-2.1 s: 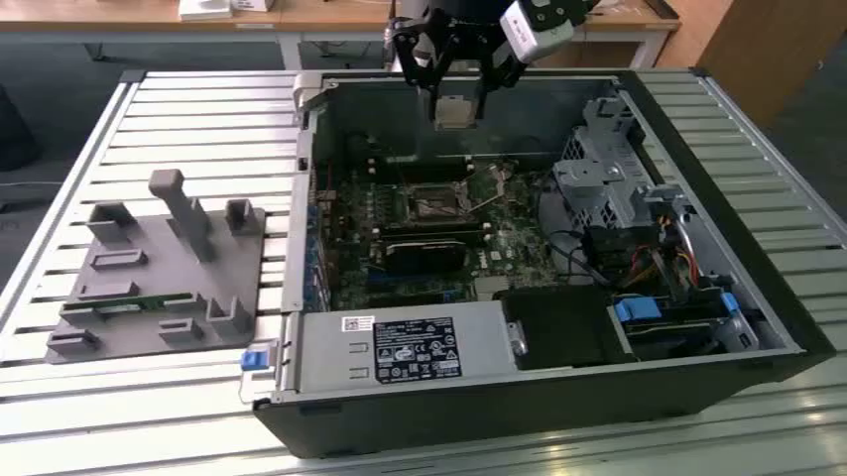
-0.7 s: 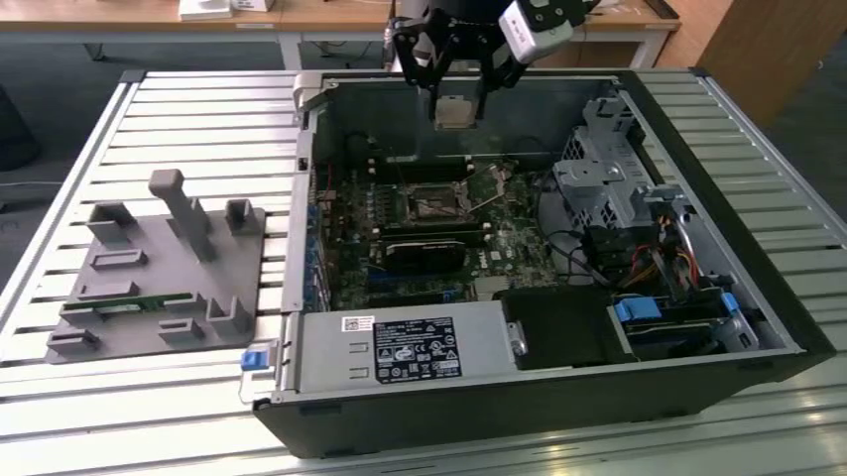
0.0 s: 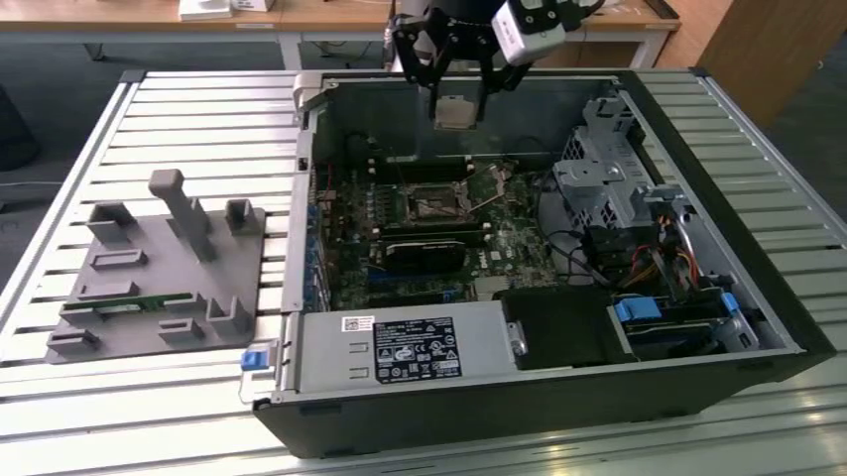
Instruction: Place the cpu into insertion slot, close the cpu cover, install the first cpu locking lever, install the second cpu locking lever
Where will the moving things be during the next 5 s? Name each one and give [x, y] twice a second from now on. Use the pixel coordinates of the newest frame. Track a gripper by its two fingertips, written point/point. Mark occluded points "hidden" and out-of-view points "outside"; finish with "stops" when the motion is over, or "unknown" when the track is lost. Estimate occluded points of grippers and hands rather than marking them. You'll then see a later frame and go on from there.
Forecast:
gripper: [473, 132]/[434, 129] [474, 133]/[435, 128] [475, 134]/[436, 127] [476, 135]/[437, 127] [475, 137]/[438, 126] [475, 138]/[439, 126] [475, 140]/[440, 126] [475, 141]/[441, 126] [475, 143]/[442, 127] [475, 145]/[444, 128] [475, 150]/[445, 132]

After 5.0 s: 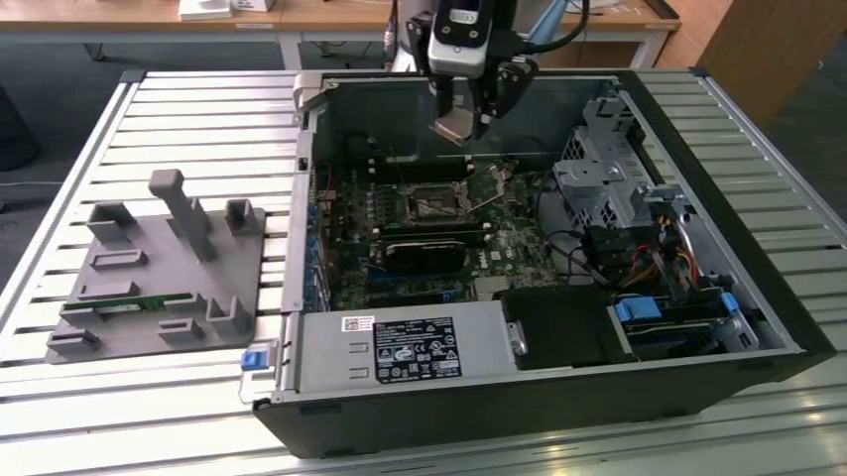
silver CPU chip: [455, 124] [456, 127] [456, 130] [455, 132] [456, 134] [456, 136] [456, 138] [455, 140] [454, 142] stops
gripper: [475, 150]/[445, 132] [475, 154]/[446, 135] [474, 156]/[447, 136] [474, 159]/[449, 138] [473, 162]/[450, 140] [472, 164]/[451, 141] [471, 166]/[453, 142] [469, 168]/[454, 143] [467, 170]/[454, 145] stops

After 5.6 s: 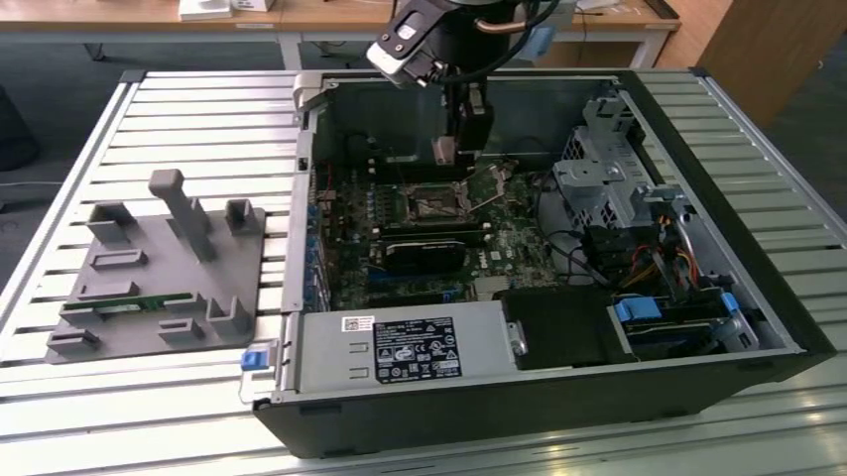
silver CPU chip: [451, 149] [450, 152] [449, 155] [449, 159] [448, 161] [447, 163] stops

